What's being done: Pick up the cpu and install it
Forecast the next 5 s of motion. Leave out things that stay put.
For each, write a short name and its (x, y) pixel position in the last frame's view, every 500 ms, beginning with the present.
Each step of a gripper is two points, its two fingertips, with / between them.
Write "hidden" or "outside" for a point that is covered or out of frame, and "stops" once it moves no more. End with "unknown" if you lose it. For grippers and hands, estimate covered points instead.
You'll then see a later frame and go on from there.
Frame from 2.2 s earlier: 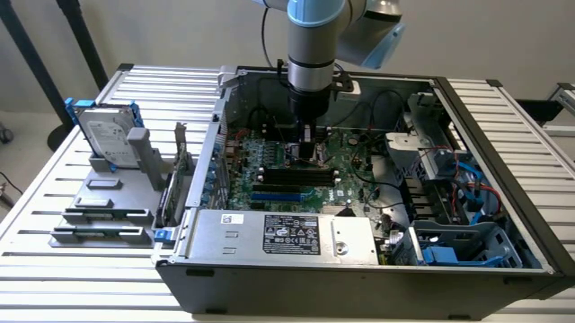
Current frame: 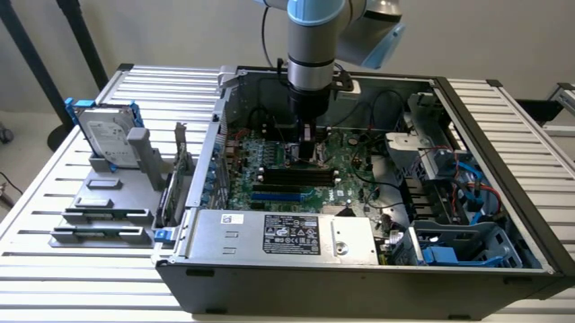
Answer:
gripper: (304, 165)/(304, 148) (304, 164)/(304, 147) (304, 162)/(304, 145) (304, 159)/(303, 145) (300, 155)/(300, 148) (294, 151)/(294, 151) (287, 150)/(287, 150) stops

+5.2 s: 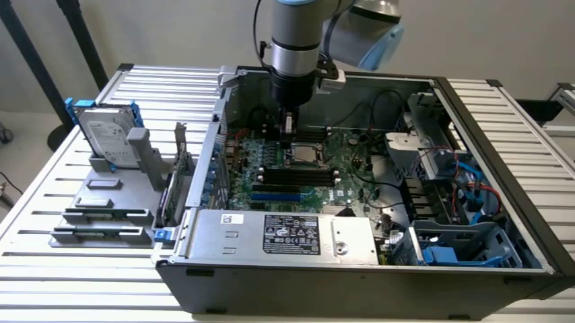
gripper: (286, 149)/(286, 149) (293, 146)/(293, 145) (304, 140)/(304, 140) (316, 136)/(316, 136) (328, 133)/(328, 133) (339, 132)/(339, 132) (351, 132)/(351, 132) (353, 135)/(353, 134) (352, 138)/(352, 138) (350, 141)/(350, 140) (347, 141)/(347, 141)

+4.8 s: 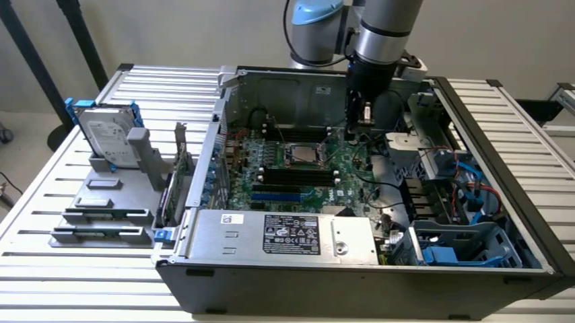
metal CPU socket load plate: (324, 147) (324, 147) (324, 147) (323, 146) (320, 146) (317, 146) (313, 148) (309, 150) stops
gripper: (349, 141)/(349, 141) (344, 141)/(344, 141) (340, 140)/(340, 140) (336, 140)/(336, 140) (331, 140)/(331, 139) (324, 139)/(324, 139) (317, 139)/(317, 139) (310, 138)/(309, 138) (302, 137)/(302, 137) (296, 137)/(296, 137) (294, 139)/(294, 138)

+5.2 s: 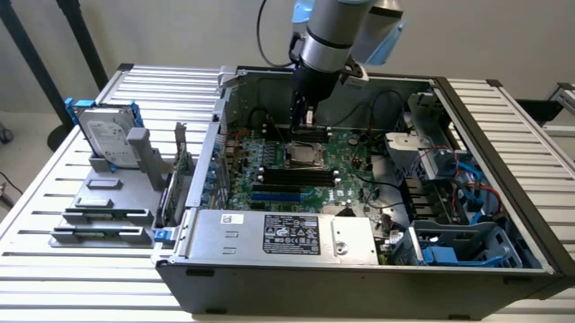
gripper: (293, 139)/(293, 139) (292, 142)/(292, 141) (290, 144)/(290, 144) (289, 147)/(289, 147) (289, 150)/(289, 150) (288, 152)/(288, 151) (287, 152)/(287, 152) (287, 154)/(287, 154) (287, 154)/(287, 154) (287, 152)/(287, 151) (284, 148)/(284, 148)

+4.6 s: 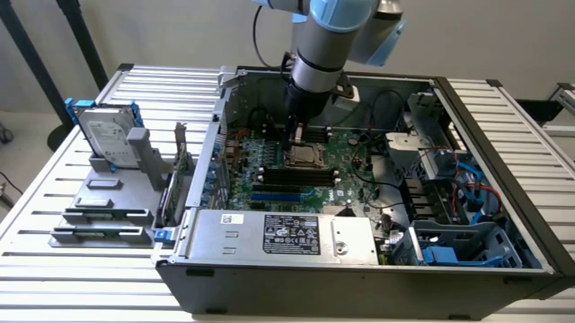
gripper: (287, 151)/(287, 151) (282, 147)/(282, 147) (275, 145)/(275, 144) (269, 143)/(269, 143) (265, 141)/(265, 141) (264, 139)/(264, 139) (264, 136)/(264, 136) (265, 132)/(265, 131) (265, 128)/(265, 127) stops

